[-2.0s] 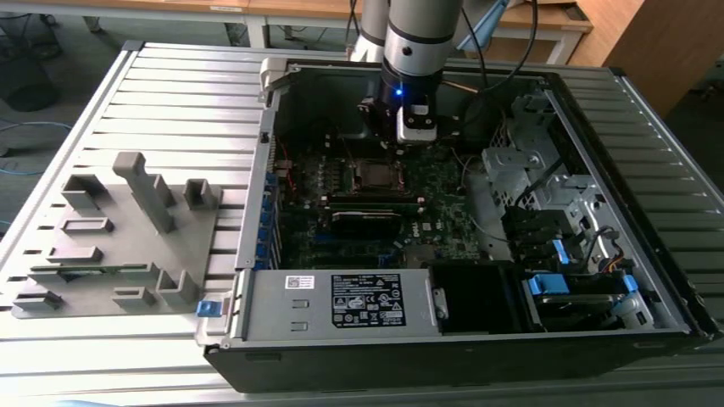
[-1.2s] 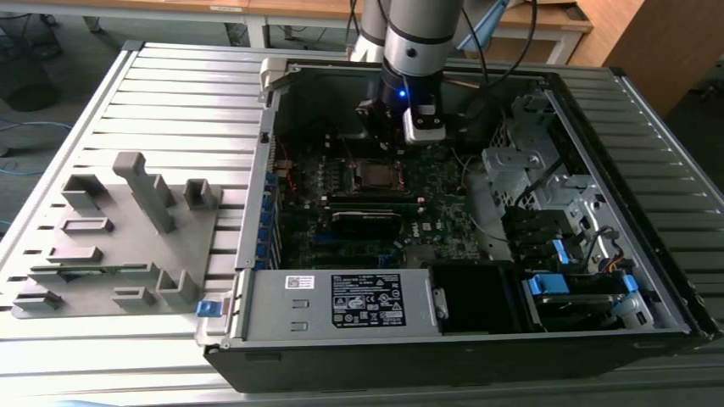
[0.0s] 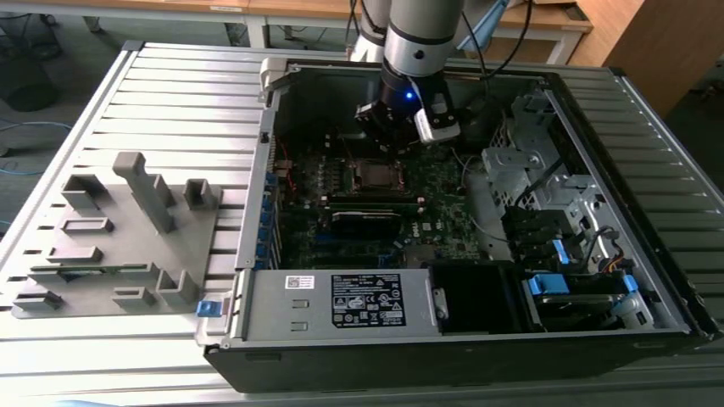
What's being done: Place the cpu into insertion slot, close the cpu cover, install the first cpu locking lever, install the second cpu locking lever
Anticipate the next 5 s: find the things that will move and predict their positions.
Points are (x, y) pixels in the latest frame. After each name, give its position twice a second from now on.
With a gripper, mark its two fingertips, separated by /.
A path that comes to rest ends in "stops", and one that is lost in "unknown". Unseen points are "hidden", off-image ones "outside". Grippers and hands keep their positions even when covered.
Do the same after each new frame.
gripper: (392, 159)/(392, 159) (392, 159)/(392, 159) (392, 160)/(392, 160) (395, 160)/(395, 160) (391, 162)/(390, 162) (382, 163)/(382, 163) (380, 163)/(379, 163) (374, 163)/(373, 163) (371, 163)/(371, 163) stops

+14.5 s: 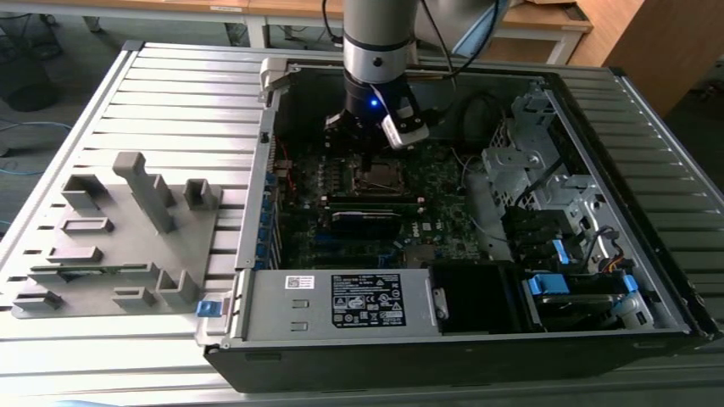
gripper: (367, 166)/(366, 166) (371, 166)/(371, 166) (378, 166)/(378, 166) (384, 166)/(383, 166) stops

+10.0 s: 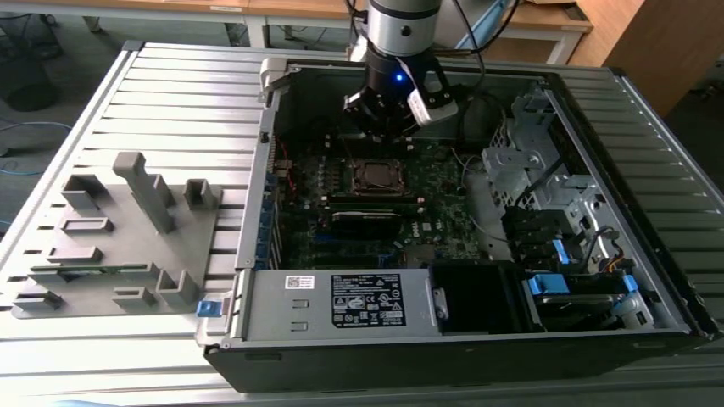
gripper: (386, 150)/(386, 150) (386, 149)/(386, 149) (386, 149)/(386, 149) (384, 149)/(384, 149) (378, 149)/(378, 149) (371, 149)/(371, 149) (365, 149)/(365, 149) (360, 149)/(359, 149) (354, 149)/(354, 149) (348, 149)/(348, 149) (344, 149)/(344, 149)

